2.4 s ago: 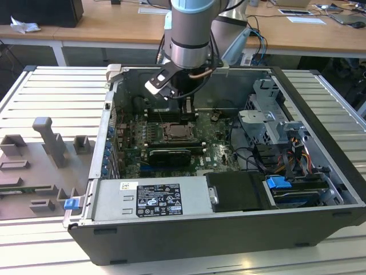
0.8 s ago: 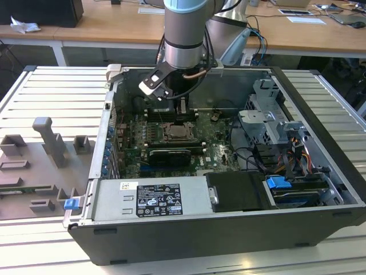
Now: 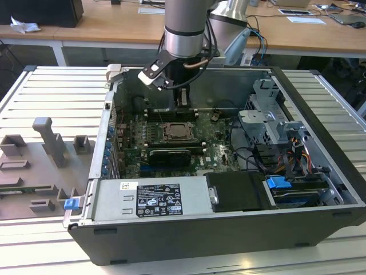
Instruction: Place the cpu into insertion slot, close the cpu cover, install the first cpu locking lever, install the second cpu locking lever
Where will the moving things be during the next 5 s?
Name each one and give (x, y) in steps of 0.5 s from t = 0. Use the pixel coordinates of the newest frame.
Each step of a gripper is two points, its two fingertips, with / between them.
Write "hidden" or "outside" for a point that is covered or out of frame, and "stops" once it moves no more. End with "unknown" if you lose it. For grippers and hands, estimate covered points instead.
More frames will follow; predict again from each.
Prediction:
gripper: (180, 120)/(180, 120) (180, 114)/(180, 114) stops

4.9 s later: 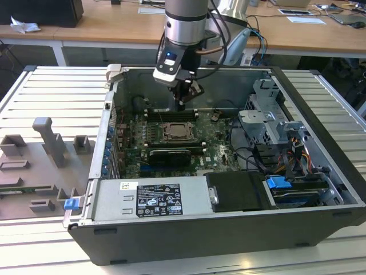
gripper: (180, 112)/(180, 112) (180, 112)/(180, 112) (180, 112)/(180, 112) (180, 112)/(180, 112) (180, 112)/(180, 112) (180, 112)/(180, 112) (180, 112)/(179, 112) (180, 112)/(179, 112) (179, 112)/(179, 112) (177, 112)/(177, 112) (167, 112)/(167, 112)

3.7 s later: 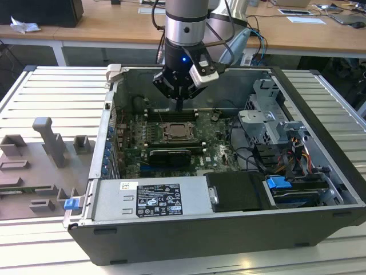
gripper: (180, 112)/(179, 112) (179, 112)/(179, 112) (173, 112)/(173, 112) (162, 113)/(162, 113) (154, 114)/(154, 114) (152, 114)/(151, 114) (152, 112)/(151, 112) (152, 111)/(152, 111) (154, 111)/(154, 111) (158, 111)/(158, 111) (160, 111)/(160, 111)

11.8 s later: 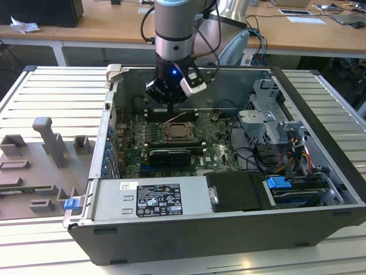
gripper: (170, 114)/(170, 114) (170, 114)/(170, 114) (170, 114)/(170, 115) (170, 115)/(170, 115) (170, 115)/(170, 115) (171, 116)/(171, 116) (173, 117)/(172, 117) (174, 117)/(173, 117) (176, 117)/(175, 117) (178, 118)/(178, 118) (180, 119)/(180, 119)

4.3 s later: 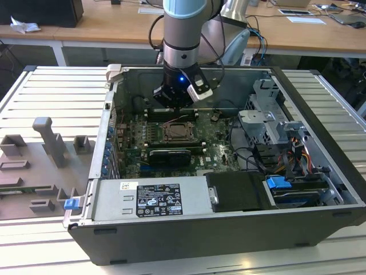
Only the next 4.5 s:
gripper: (177, 118)/(177, 118) (179, 119)/(179, 119) (182, 119)/(181, 119) (183, 120)/(182, 120) (183, 122)/(183, 122) (183, 124)/(183, 124) (183, 124)/(183, 124) (183, 124)/(183, 124) stops

